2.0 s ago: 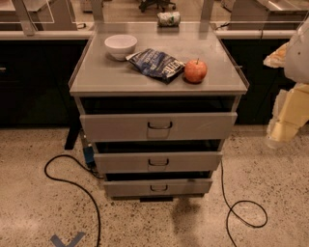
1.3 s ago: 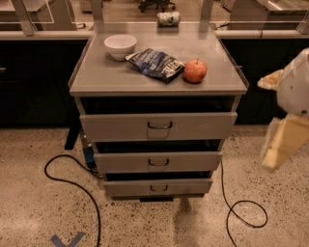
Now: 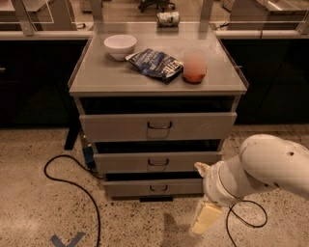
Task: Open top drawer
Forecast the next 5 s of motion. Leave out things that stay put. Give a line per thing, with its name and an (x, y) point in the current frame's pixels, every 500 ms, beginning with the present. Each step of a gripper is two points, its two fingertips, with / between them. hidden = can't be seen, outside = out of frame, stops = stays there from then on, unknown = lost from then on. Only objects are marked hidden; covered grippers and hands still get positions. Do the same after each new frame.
robot gripper: (195, 164)/(196, 233) (196, 151)/(192, 218) (197, 123)/(188, 186) (196, 121)/(187, 181) (192, 109)/(183, 162) (189, 99)/(181, 145) (188, 96)/(182, 140) (186, 101)/(180, 132) (183, 108)/(180, 126) (182, 112)/(180, 125) (182, 115)/(180, 127)

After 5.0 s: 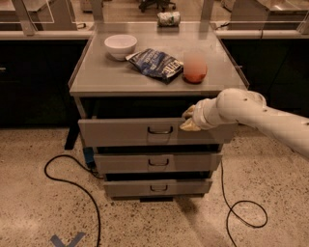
robot gripper: (182, 115)/(180, 127) (183, 119)/(181, 127) (183, 123)/(182, 127) (182, 128)/(180, 134) (184, 124)/(178, 139) (189, 115)/(176, 149) (199, 103)/(175, 164) (199, 104)/(177, 164) (200, 108)/(183, 165) (202, 111)/(190, 166) (198, 108)/(186, 160)

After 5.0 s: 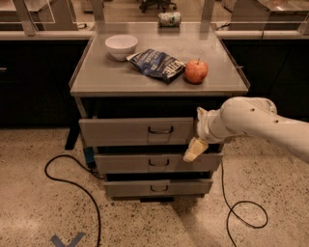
gray top drawer: (159, 124) (159, 124) (159, 124) (159, 125) (159, 126) (159, 126) (159, 126) (160, 129) (160, 131) stops
robot gripper: (198, 108)/(186, 160) (195, 105)/(182, 150) (194, 107)/(182, 145) (190, 113)/(184, 132) (189, 116)/(185, 128) (188, 116)/(185, 129) (188, 116)/(185, 129) (189, 122)/(186, 133) (190, 128)/(188, 134) (192, 134)/(190, 140) (194, 141)/(192, 146)

